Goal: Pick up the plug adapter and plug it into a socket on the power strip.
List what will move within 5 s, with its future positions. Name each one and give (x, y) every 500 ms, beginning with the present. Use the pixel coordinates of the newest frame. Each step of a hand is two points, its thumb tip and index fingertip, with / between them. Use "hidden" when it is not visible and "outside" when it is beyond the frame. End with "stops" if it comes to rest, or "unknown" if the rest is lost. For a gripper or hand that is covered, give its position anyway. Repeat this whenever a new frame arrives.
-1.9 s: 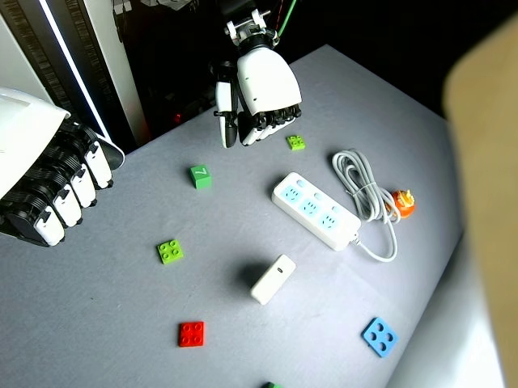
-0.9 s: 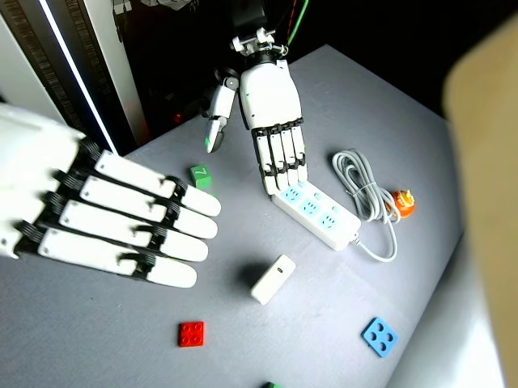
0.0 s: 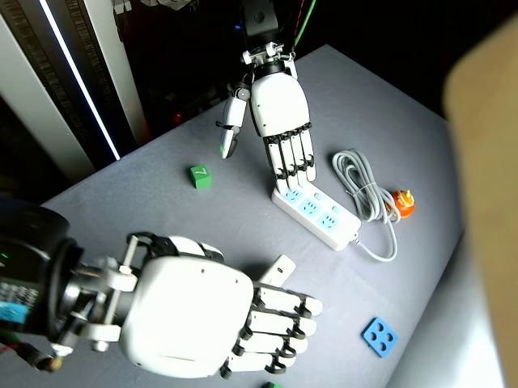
left robot hand: (221, 260)/(321, 307) (241, 253)/(323, 292) (253, 251)/(323, 289) (257, 260)/(318, 292) (262, 261)/(314, 289) (264, 263)/(313, 289) (264, 265)/(308, 287) (263, 269)/(295, 281) (261, 270)/(286, 279) (236, 297)/(261, 306) (244, 278)/(274, 289)

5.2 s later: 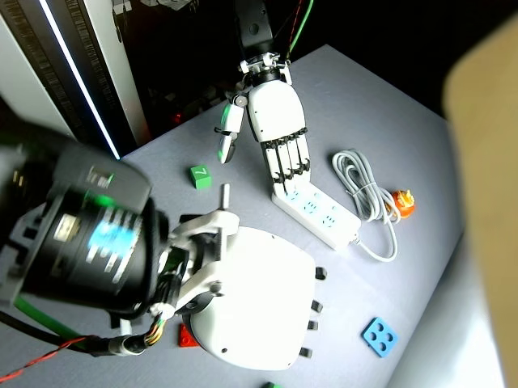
white plug adapter: hidden hidden hidden hidden hidden (304, 246) (332, 228) (343, 212) (340, 213) (336, 219) (334, 218)
left robot hand: (247, 271)/(279, 283) (231, 303)/(261, 319) (241, 286)/(270, 304) (251, 269)/(280, 289) (261, 252)/(290, 273) (294, 231)/(321, 250) (323, 216)/(350, 231) (331, 203)/(360, 215) (329, 205)/(356, 216) (326, 210)/(353, 222) (324, 210)/(350, 221)

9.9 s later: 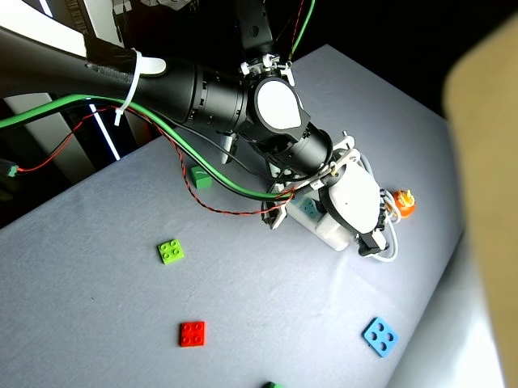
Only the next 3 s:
left robot hand: (322, 205)/(364, 224) (305, 198)/(351, 218) (288, 190)/(338, 213) (271, 182)/(325, 207) (232, 189)/(274, 212) (193, 195)/(223, 217) (154, 202)/(172, 222)
right robot hand: (225, 162)/(281, 196) (230, 158)/(284, 190) (236, 154)/(287, 184) (241, 150)/(290, 178) (246, 143)/(285, 160) (250, 136)/(280, 142) (255, 129)/(274, 124)

